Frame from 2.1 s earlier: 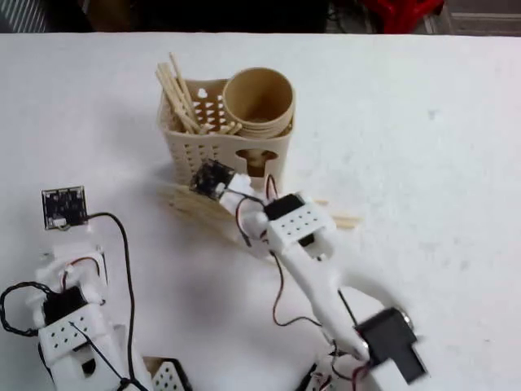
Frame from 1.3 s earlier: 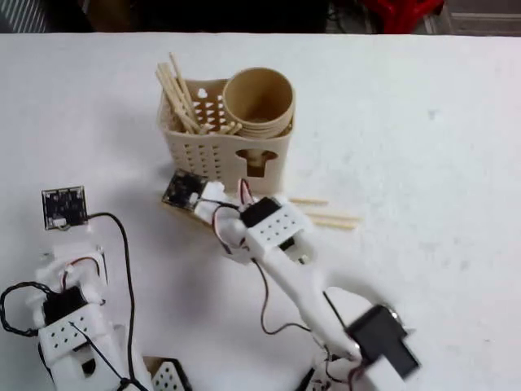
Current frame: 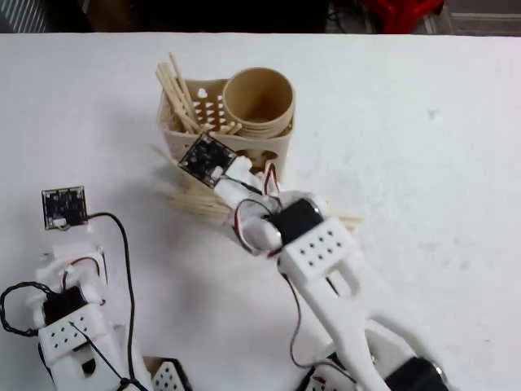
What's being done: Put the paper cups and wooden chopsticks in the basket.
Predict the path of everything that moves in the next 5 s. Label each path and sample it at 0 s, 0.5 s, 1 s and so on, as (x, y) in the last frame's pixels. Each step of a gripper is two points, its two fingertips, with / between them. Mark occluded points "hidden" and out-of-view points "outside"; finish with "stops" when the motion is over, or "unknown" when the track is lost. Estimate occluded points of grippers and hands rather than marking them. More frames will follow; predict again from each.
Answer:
wooden chopstick: (228, 201) (238, 217) (248, 232) (250, 236) (247, 232) (237, 216) (199, 155) (162, 95) (149, 60) (173, 87) (187, 124)
pair of wooden chopsticks: (244, 226) (244, 229) (244, 231) (244, 233) (243, 235) (242, 237) (241, 240) stops
right gripper: (236, 212)/(240, 206) (238, 224)/(245, 214) (239, 237)/(249, 222) (239, 239)/(248, 224) (238, 234)/(244, 224) (230, 218)/(234, 211) (194, 157)/(199, 151) (158, 97)/(164, 91) (143, 60)/(151, 54) (168, 75)/(180, 65) (203, 153)/(216, 137)

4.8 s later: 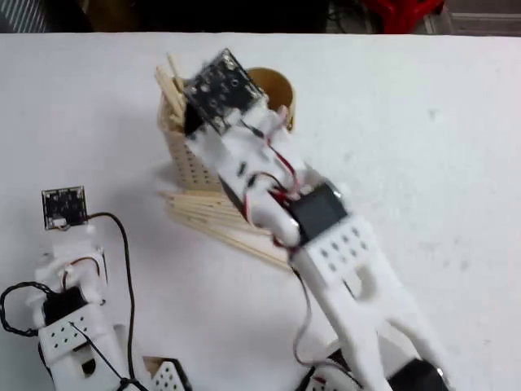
pair of wooden chopsticks: (239, 244) (239, 244) (239, 244) (239, 239) (240, 239) (240, 240) (240, 242) (233, 232) (201, 160) (169, 71) (172, 59)
right gripper: (188, 99)/(204, 83) (225, 235)/(234, 217) (221, 243)/(230, 224) (222, 238)/(226, 230) (230, 238)/(235, 230) (232, 240)/(238, 231) (232, 242)/(237, 234) (224, 232)/(230, 225) (190, 159)/(200, 151) (150, 60)/(164, 50) (147, 37)/(162, 29)

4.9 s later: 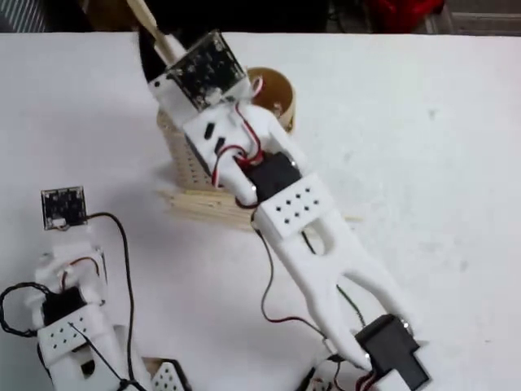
beige plastic basket: (226, 137) (226, 137) (226, 137) (226, 137) (226, 137) (224, 137) (209, 147) (208, 152) stops
stack of brown paper cups: (258, 109) (258, 109) (258, 109) (258, 109) (258, 109) (256, 110) (235, 133) (230, 141) stops
wooden chopstick: (187, 125) (187, 125) (186, 127) (186, 127) (186, 127) (184, 127) (170, 127) stops
pair of wooden chopsticks: (169, 55) (181, 72) (186, 114) (186, 114) (186, 114) (185, 115) (174, 116) stops
wooden chopstick: (254, 198) (254, 198) (254, 198) (254, 198) (254, 198) (251, 200) (243, 218) (241, 229) stops
wooden chopstick: (230, 204) (230, 204) (230, 204) (230, 204) (230, 204) (229, 205) (222, 218) (218, 227) stops
bunch of wooden chopsticks: (252, 214) (252, 214) (252, 214) (252, 214) (252, 214) (250, 215) (247, 227) (247, 240) stops
right gripper: (141, 29)/(156, 22) (171, 69)/(186, 58) (198, 97)/(218, 79) (291, 194)/(314, 177) (324, 204)/(348, 193) (320, 202)/(342, 194) (298, 224)/(314, 213) (299, 224)/(317, 213) (313, 184)/(348, 179) (249, 158)/(293, 145) (231, 150)/(276, 138)

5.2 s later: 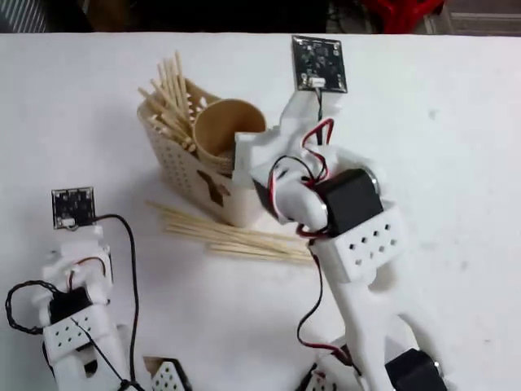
beige plastic basket: (208, 152) (208, 152) (213, 146) (216, 138) (218, 131) (227, 127) (232, 125) stops
stack of brown paper cups: (230, 141) (232, 142) (241, 132) (248, 118) (251, 108) (259, 104) stops
wooden chopstick: (171, 123) (171, 123) (177, 119) (180, 116) (182, 112) (191, 105) (197, 101) stops
pair of wooden chopsticks: (177, 115) (177, 115) (181, 109) (183, 104) (184, 100) (193, 93) (200, 89) stops
right gripper: (237, 151)/(279, 142) (246, 155)/(280, 149) (262, 141)/(283, 137) (272, 123)/(284, 120) (274, 109)/(285, 106) (281, 108)/(294, 104) (276, 125)/(294, 117) (253, 162)/(278, 144) (238, 216)/(253, 196) (229, 251)/(235, 232) (230, 241)/(237, 222)

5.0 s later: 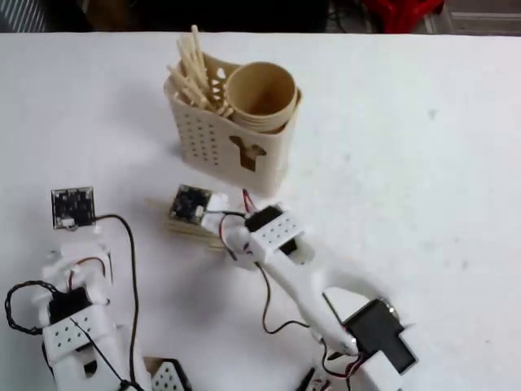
wooden chopstick: (242, 222) (242, 222) (242, 221) (244, 208) (211, 136) (178, 65) (185, 64) (197, 90) (199, 95) stops
right gripper: (230, 241)/(237, 222) (235, 233)/(242, 216) (236, 223)/(239, 217) (239, 209)/(243, 204) (198, 126)/(208, 121) (156, 43)/(173, 38) (166, 38)/(188, 33) (184, 68)/(198, 61) (215, 184)/(226, 172) (228, 242)/(233, 224) (227, 247)/(232, 229)

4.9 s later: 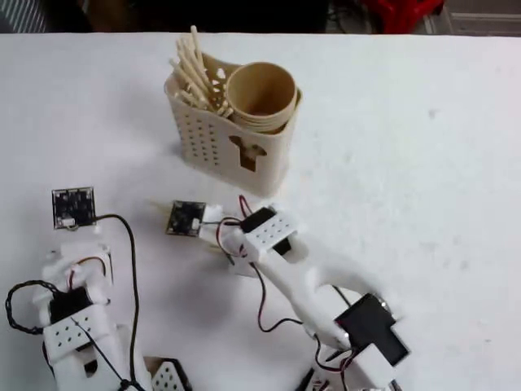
wooden chopstick: (220, 222) (220, 222) (220, 222) (220, 222) (220, 222) (220, 222) (220, 222) (219, 221) (212, 171) (185, 70) (189, 58)
right gripper: (226, 250)/(231, 229) (231, 237)/(234, 229) (235, 225)/(238, 219) (238, 231)/(242, 220) (240, 240)/(244, 225) (236, 246)/(242, 228) (221, 243)/(227, 226) (223, 230)/(227, 221) (209, 174)/(214, 168) (167, 50)/(176, 44) (180, 53)/(191, 48)

